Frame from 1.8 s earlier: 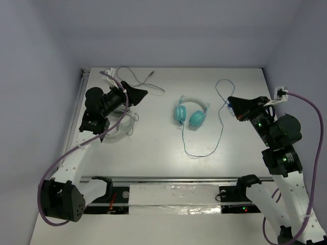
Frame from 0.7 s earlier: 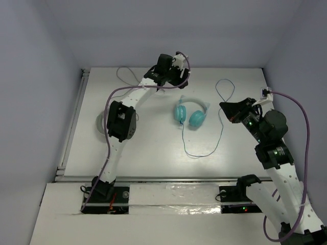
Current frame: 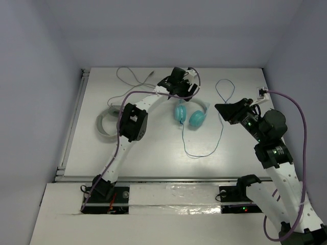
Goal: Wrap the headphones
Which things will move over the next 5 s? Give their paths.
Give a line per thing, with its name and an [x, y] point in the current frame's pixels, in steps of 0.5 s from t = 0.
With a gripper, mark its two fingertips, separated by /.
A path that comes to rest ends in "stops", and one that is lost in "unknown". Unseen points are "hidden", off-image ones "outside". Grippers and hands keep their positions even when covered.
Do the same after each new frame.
teal cat-ear headphones: [191, 112] [191, 111] [190, 112] [188, 113] [188, 113] [189, 113] [182, 96] [177, 79] [177, 71] [175, 64] [171, 67]
thin blue headphone cable: [212, 123] [213, 123] [215, 122] [216, 122] [216, 122] [217, 120] [218, 113] [217, 107] [216, 103] [215, 102] [213, 104]
robot's left gripper: [183, 92]/[191, 99] [186, 96]/[188, 98] [174, 104]/[176, 104] [164, 110]/[175, 111] [169, 106]/[177, 108] [175, 107]/[176, 107] [167, 100]/[169, 101] [155, 70]/[157, 70] [159, 63]/[161, 63] [157, 57]/[159, 57] [155, 52]/[157, 53]
robot's right gripper: [216, 104]/[218, 104] [215, 105]/[217, 105] [213, 106]/[215, 106] [209, 107]/[211, 107] [208, 107]/[210, 107] [208, 107]/[209, 107] [209, 107]/[209, 107] [200, 107]/[208, 106] [190, 113]/[197, 112] [191, 115]/[199, 114] [195, 114]/[195, 114]

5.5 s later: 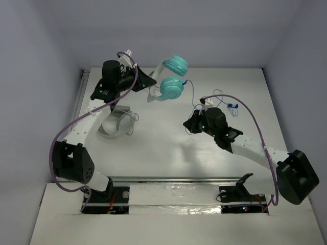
teal cat-ear headphones: [168, 80] [150, 77] [150, 81] [166, 98] [179, 116] [181, 127] [179, 132] [182, 136] [180, 127] [178, 110] [178, 94]
thin blue headphone cable: [208, 107] [202, 110] [201, 112] [206, 116] [205, 122] [201, 126] [200, 128] [199, 129] [198, 123] [196, 115] [195, 107]
robot's left gripper: [155, 81]/[156, 81] [128, 87]/[129, 86] [134, 88]/[136, 86] [148, 103]/[150, 103] [164, 106]/[166, 107] [166, 121]/[168, 121] [165, 122]/[167, 123] [171, 123]/[172, 125] [171, 115]/[172, 116] [164, 97]/[166, 98] [163, 81]/[164, 82]
robot's right gripper: [184, 123]/[184, 123] [190, 138]/[190, 138] [176, 137]/[176, 137] [176, 129]/[176, 129] [173, 127]/[173, 127] [187, 118]/[187, 118] [196, 120]/[196, 120] [203, 108]/[203, 108] [201, 108]/[201, 108] [190, 107]/[192, 107] [183, 115]/[188, 114]

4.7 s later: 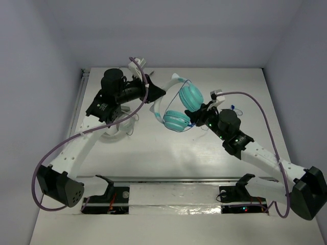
teal cat-ear headphones: [178, 104] [177, 88] [177, 81] [176, 73] [166, 70] [167, 94] [177, 122] [178, 129] [177, 131] [179, 129] [179, 115]
thin blue headphone cable: [195, 112] [194, 104] [192, 100] [190, 97] [182, 103] [180, 115] [183, 129] [185, 132] [186, 132] [189, 128] [188, 118]
robot's left gripper: [164, 91]/[165, 91] [162, 76]/[164, 77] [159, 69]/[161, 70] [158, 68]/[159, 68] [142, 71]/[144, 70] [144, 93]/[147, 92] [156, 118]/[158, 119] [157, 121]/[159, 122] [161, 119]/[163, 121] [166, 114]/[168, 115] [166, 104]/[168, 105]
robot's right gripper: [185, 110]/[189, 108] [183, 116]/[189, 114] [182, 118]/[188, 117] [182, 121]/[182, 121] [172, 144]/[172, 144] [173, 141]/[173, 141] [182, 126]/[182, 126] [193, 114]/[193, 114] [197, 106]/[197, 106] [201, 101]/[201, 101] [188, 108]/[191, 107]

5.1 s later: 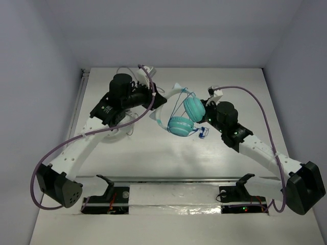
teal cat-ear headphones: [179, 111] [181, 93] [181, 88] [182, 85] [183, 79] [185, 68] [179, 60] [170, 60] [166, 81] [173, 111] [179, 123]
thin blue headphone cable: [187, 115] [185, 102] [185, 97] [184, 93] [185, 89] [187, 81] [181, 80] [172, 87] [171, 102] [178, 117] [184, 123]
robot's left gripper: [165, 98]/[167, 99] [163, 81]/[165, 82] [163, 77]/[165, 78] [163, 73]/[165, 74] [163, 67]/[166, 68] [165, 59]/[167, 60] [153, 49]/[156, 48] [145, 58]/[148, 58] [142, 83]/[145, 83] [156, 107]/[158, 107] [160, 114]/[162, 115]
robot's right gripper: [187, 109]/[190, 108] [184, 114]/[191, 112] [189, 113]/[195, 112] [188, 115]/[199, 114] [186, 118]/[193, 117] [189, 124]/[189, 124] [181, 136]/[181, 136] [175, 151]/[175, 151] [182, 139]/[182, 139] [191, 118]/[191, 118] [193, 107]/[193, 107]

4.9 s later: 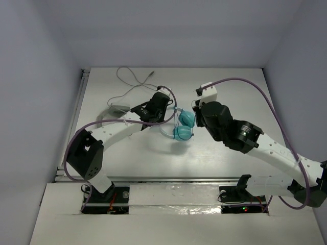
teal cat-ear headphones: [178, 124] [183, 119] [187, 113] [188, 123] [187, 114] [187, 118] [186, 130] [187, 135] [185, 136] [186, 121] [187, 108]
thin blue headphone cable: [184, 124] [184, 120] [184, 117] [184, 123] [189, 117] [190, 119] [190, 127] [190, 132] [188, 135] [188, 122] [188, 110]
robot's left gripper: [158, 115]/[160, 115] [166, 95]/[168, 95] [171, 107]/[173, 108] [171, 121]/[173, 121] [172, 109]/[174, 109] [171, 111]/[173, 112] [167, 122]/[170, 123] [169, 126]/[171, 127] [170, 124]/[172, 125] [172, 109]/[173, 110] [173, 94]/[175, 95]
robot's right gripper: [197, 108]/[197, 108] [182, 122]/[182, 122] [180, 118]/[180, 118] [184, 111]/[184, 111] [186, 119]/[186, 119] [192, 111]/[192, 111] [200, 101]/[200, 101] [206, 94]/[206, 94] [204, 104]/[204, 104] [193, 117]/[198, 116] [191, 122]/[200, 120]

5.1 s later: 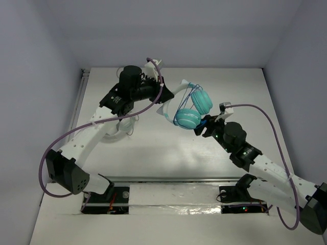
teal cat-ear headphones: [187, 106] [185, 105] [185, 105] [186, 102] [185, 103] [185, 101] [185, 101] [186, 99] [191, 89] [193, 93] [192, 99]
thin blue headphone cable: [189, 108] [187, 106] [186, 106] [187, 104] [186, 104] [186, 102] [186, 103] [187, 102] [191, 94] [191, 97] [191, 103]
robot's left gripper: [172, 94]/[174, 95] [170, 94]/[172, 95] [170, 95]/[172, 96] [170, 91]/[172, 92] [169, 92]/[171, 93] [169, 89]/[171, 90] [168, 90]/[170, 91] [168, 90]/[170, 91] [172, 82]/[174, 82] [175, 87]/[177, 87] [175, 101]/[177, 101]
robot's right gripper: [191, 120]/[200, 119] [185, 120]/[194, 119] [183, 112]/[189, 110] [182, 112]/[188, 110] [181, 114]/[185, 113] [182, 117]/[190, 115] [185, 111]/[192, 109] [181, 112]/[182, 112] [181, 117]/[181, 117] [181, 118]/[181, 118] [177, 116]/[177, 116]

